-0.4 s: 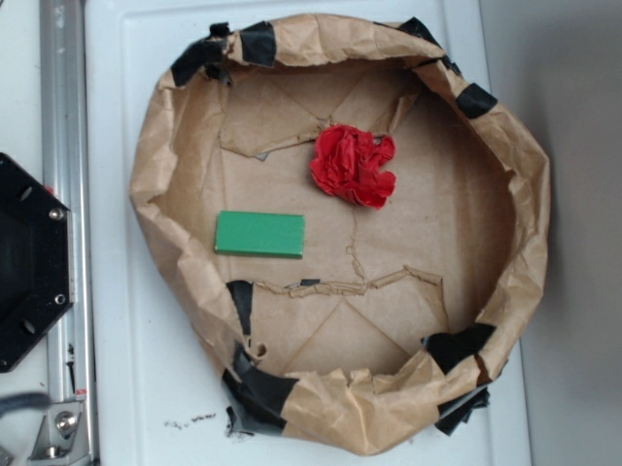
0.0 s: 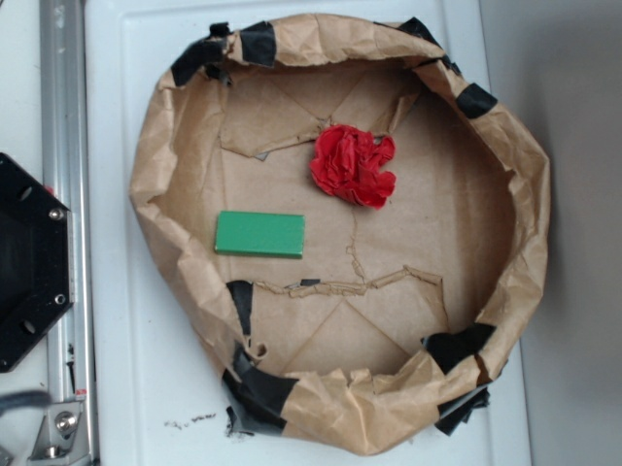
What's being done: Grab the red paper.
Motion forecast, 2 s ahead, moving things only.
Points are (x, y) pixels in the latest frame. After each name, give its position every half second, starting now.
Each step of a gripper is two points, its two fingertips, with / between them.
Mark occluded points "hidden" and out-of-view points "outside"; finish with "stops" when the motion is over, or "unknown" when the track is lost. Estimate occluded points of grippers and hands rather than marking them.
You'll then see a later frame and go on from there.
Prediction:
crumpled red paper: (353, 166) (353, 166) (353, 166) (348, 160) (343, 154)
black robot gripper: outside (272, 257)/(301, 83) (342, 204)/(367, 121) (341, 193)/(362, 125) (340, 183)/(356, 129)

